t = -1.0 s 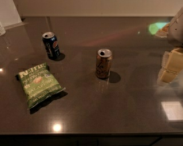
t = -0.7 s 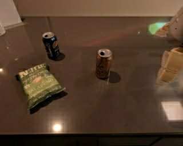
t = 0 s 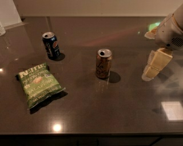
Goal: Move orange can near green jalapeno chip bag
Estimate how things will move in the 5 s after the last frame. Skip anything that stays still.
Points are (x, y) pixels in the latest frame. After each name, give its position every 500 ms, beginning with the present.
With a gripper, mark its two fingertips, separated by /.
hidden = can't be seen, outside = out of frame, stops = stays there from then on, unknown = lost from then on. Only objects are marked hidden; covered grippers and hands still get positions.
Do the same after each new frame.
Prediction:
orange LaCroix can: (104, 64) (104, 64) (104, 64) (104, 64) (104, 64) (103, 64) (102, 63) (93, 63) (81, 65) (76, 67) (73, 69)
robot gripper: (145, 79)/(146, 35) (130, 78)/(131, 39) (118, 75)/(119, 38) (112, 75)/(113, 39) (105, 77)/(108, 41) (101, 73)/(104, 46) (99, 66)/(100, 50) (90, 66)/(91, 49) (78, 68)/(79, 50) (72, 70)/(73, 52) (68, 72)/(70, 54)

